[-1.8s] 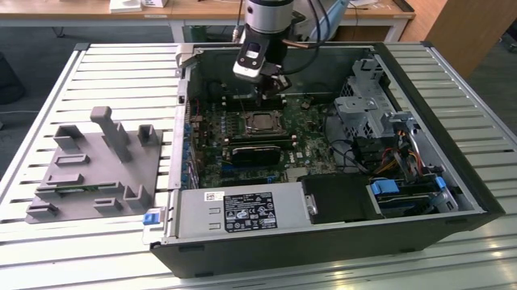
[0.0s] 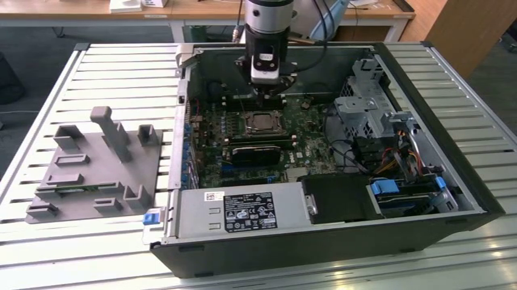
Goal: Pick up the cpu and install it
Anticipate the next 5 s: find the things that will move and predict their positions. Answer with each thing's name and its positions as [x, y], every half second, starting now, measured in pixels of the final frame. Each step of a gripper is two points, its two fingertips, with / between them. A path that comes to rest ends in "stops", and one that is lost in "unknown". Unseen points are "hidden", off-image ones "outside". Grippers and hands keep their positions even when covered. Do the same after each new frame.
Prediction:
gripper: [263, 110]/[263, 109] [263, 110]/[263, 109] [263, 109]/[263, 109] [263, 109]/[263, 109] [263, 109]/[262, 109] [263, 109]/[262, 109] [263, 109]/[262, 109] [262, 108]/[262, 108] [260, 106]/[260, 106] [253, 106]/[253, 106] [246, 107]/[246, 107]

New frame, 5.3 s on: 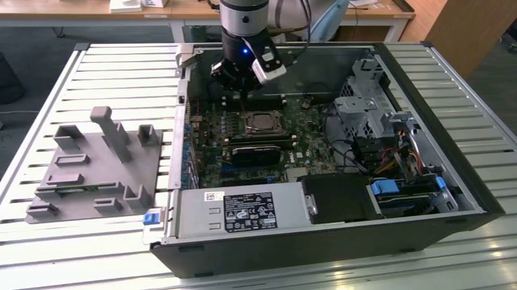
metal CPU socket lever: [242, 106] [242, 106] [242, 106] [242, 106] [242, 106] [242, 106] [244, 105] [247, 104] [250, 104] [253, 105] [256, 106]
gripper: [244, 107]/[244, 107] [240, 107]/[240, 107] [236, 107]/[236, 107] [234, 107]/[234, 107] [233, 104]/[233, 104] [233, 102]/[233, 102] [236, 102]/[236, 102] [241, 101]/[241, 101] [249, 101]/[249, 101] stops

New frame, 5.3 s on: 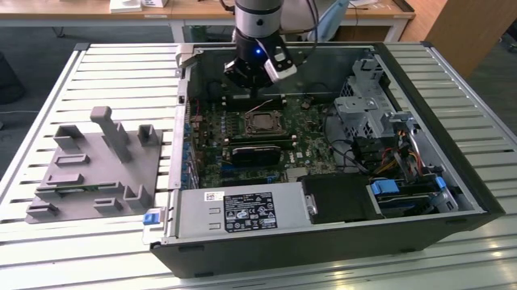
gripper: [254, 103]/[253, 103] [256, 104]/[256, 104] [258, 104]/[258, 104] [260, 105]/[260, 105] [263, 106]/[262, 106] [264, 107]/[264, 107] [265, 108]/[265, 108] [266, 110]/[266, 110] stops

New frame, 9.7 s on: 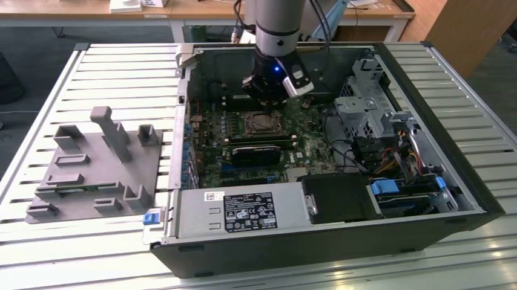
gripper: [268, 115]/[268, 115] [268, 115]/[268, 115] [269, 111]/[268, 111] [269, 109]/[269, 109] [270, 112]/[269, 112] [270, 117]/[270, 117] [271, 120]/[271, 120] [272, 123]/[271, 123] [272, 126]/[272, 126] [273, 129]/[272, 129] [268, 131]/[267, 131]

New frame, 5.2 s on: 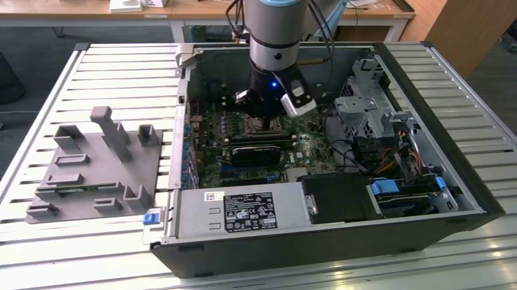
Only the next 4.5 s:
gripper: [265, 132]/[265, 132] [261, 133]/[261, 133] [260, 134]/[260, 134] [258, 136]/[257, 136] [255, 137]/[254, 137] [254, 138]/[254, 138] [253, 138]/[252, 138] [251, 138]/[250, 138] stops

